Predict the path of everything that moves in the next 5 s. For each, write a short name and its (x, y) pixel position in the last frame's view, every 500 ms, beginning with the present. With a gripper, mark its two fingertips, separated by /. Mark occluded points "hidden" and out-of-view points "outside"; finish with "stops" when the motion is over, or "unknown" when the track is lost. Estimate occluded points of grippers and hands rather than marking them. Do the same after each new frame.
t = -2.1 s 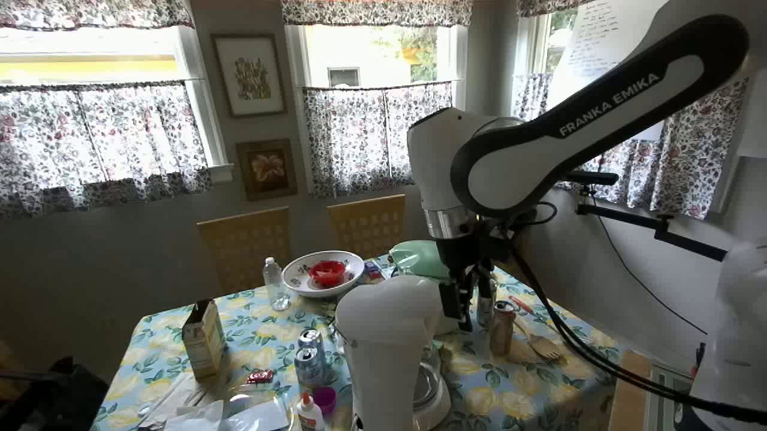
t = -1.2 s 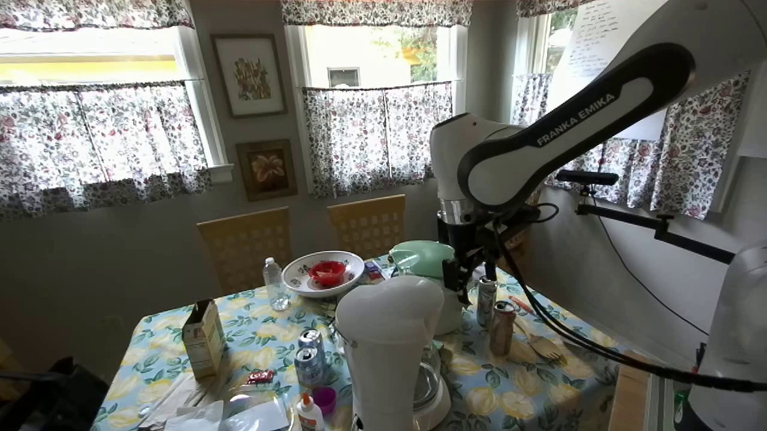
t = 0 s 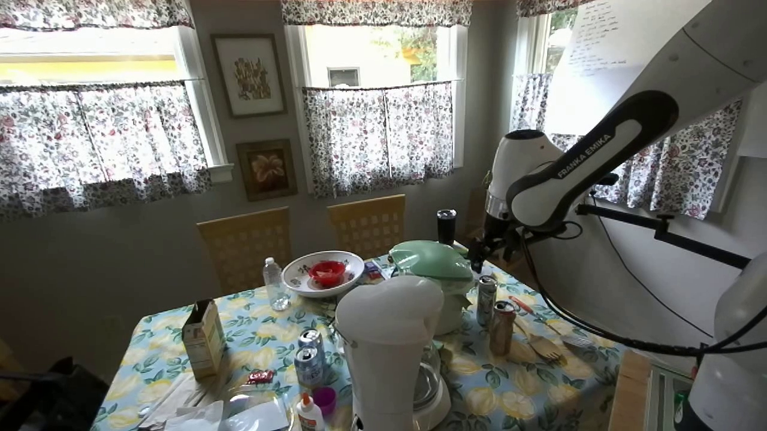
gripper: (505, 260)/(478, 270) (505, 260)/(478, 270) (510, 241)/(481, 244) (501, 242)/(472, 238) (492, 246)/(465, 240) (488, 254)/(463, 248) (486, 264)/(464, 258) (480, 263)/(459, 255) (472, 265)/(452, 255) (464, 264)/(445, 251) (461, 264)/(443, 250)

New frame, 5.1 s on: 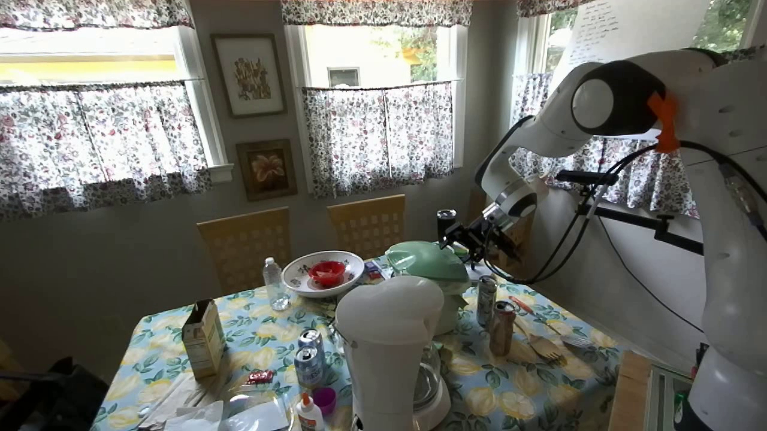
gripper: (460, 265)/(442, 250) (461, 264)/(443, 250) (461, 261)/(443, 247) (461, 266)/(443, 252) (461, 267)/(443, 252) (458, 267)/(440, 251) (456, 269)/(439, 252) (451, 263)/(437, 249) stops

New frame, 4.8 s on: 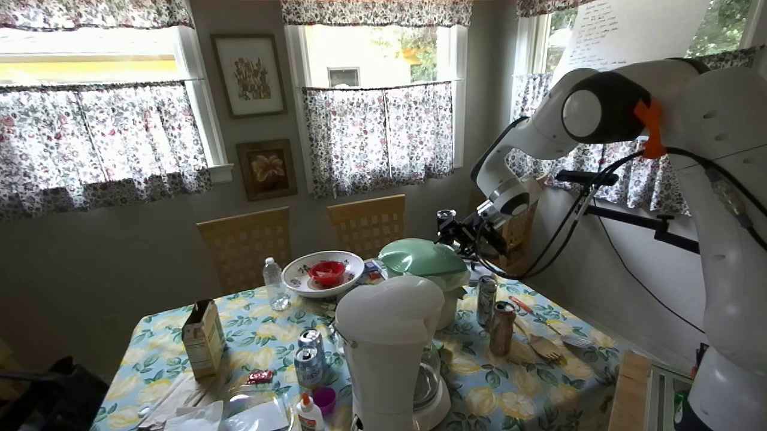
green bin lid: (423, 257) (424, 256) (423, 256) (422, 255) (422, 252) (422, 250) (420, 246) (418, 243) (416, 240) (414, 238) (410, 236)
gripper: (451, 258)/(436, 244) (453, 258)/(437, 242) (452, 257)/(437, 243) (450, 254)/(436, 241) (449, 248)/(436, 235) (447, 241)/(434, 228) (440, 236)/(427, 224) (434, 232)/(422, 220) (429, 226)/(418, 214) (422, 220)/(411, 209) (415, 215)/(405, 204)

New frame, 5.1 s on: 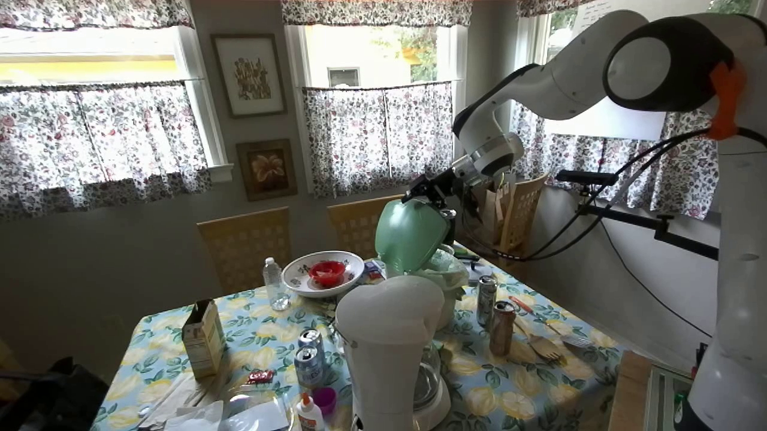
gripper: (414, 214)/(403, 203) (407, 211)/(396, 199) (400, 209)/(389, 198) (395, 208)/(384, 196) (393, 201)/(383, 189) (393, 198)/(383, 187) (396, 195)/(383, 180) (403, 189)/(388, 175) (424, 188)/(403, 182) (448, 207)/(424, 204) (474, 221)/(450, 221)

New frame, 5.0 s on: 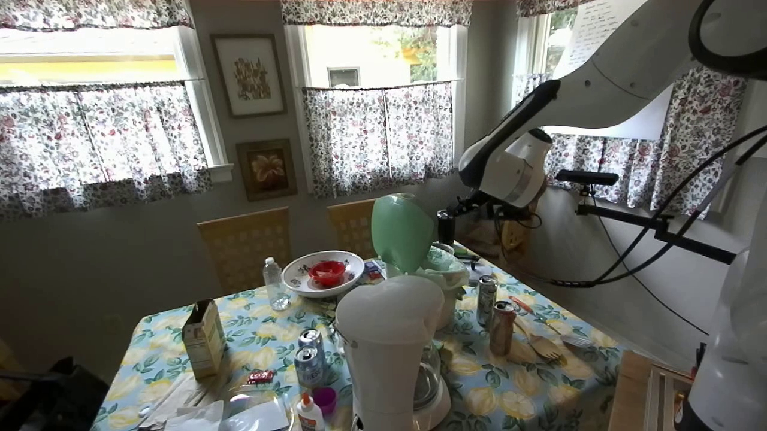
orange drink can: (502, 328) (502, 328) (502, 328) (502, 328) (502, 328) (502, 328) (502, 328) (502, 328) (502, 328) (500, 327) (490, 308)
gripper: (474, 221)/(450, 221) (494, 235)/(469, 236) (497, 245)/(472, 248) (502, 259)/(478, 265) (512, 273)/(489, 283) (517, 284)/(497, 296) (519, 292)/(501, 306) (517, 297)/(499, 311) (512, 302)/(496, 316) (508, 306)/(497, 316) (500, 288)/(489, 297)

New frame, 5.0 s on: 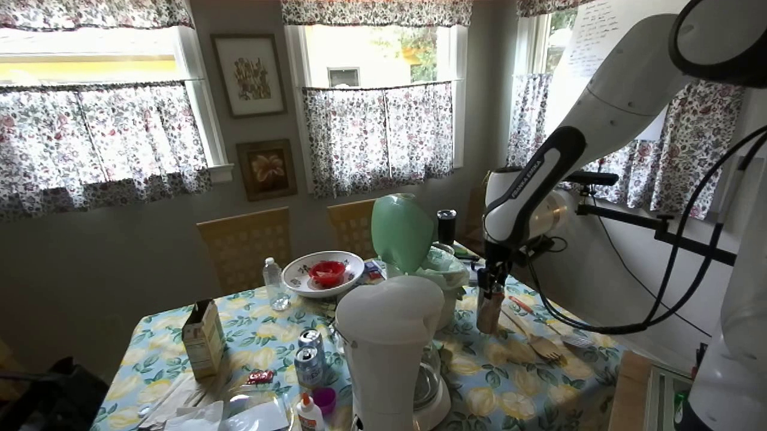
orange drink can: (490, 308) (484, 287) (477, 262) (472, 244) (463, 232) (450, 230) (442, 237) hidden hidden hidden hidden
gripper: (500, 288)/(489, 297) (497, 266)/(484, 273) (492, 243)/(479, 250) (486, 224)/(473, 230) (480, 211)/(466, 216) (467, 214)/(452, 216) (458, 222)/(443, 222) (459, 224)/(436, 223) (478, 225)/(455, 230) (493, 237)/(470, 244) (499, 255)/(475, 260)

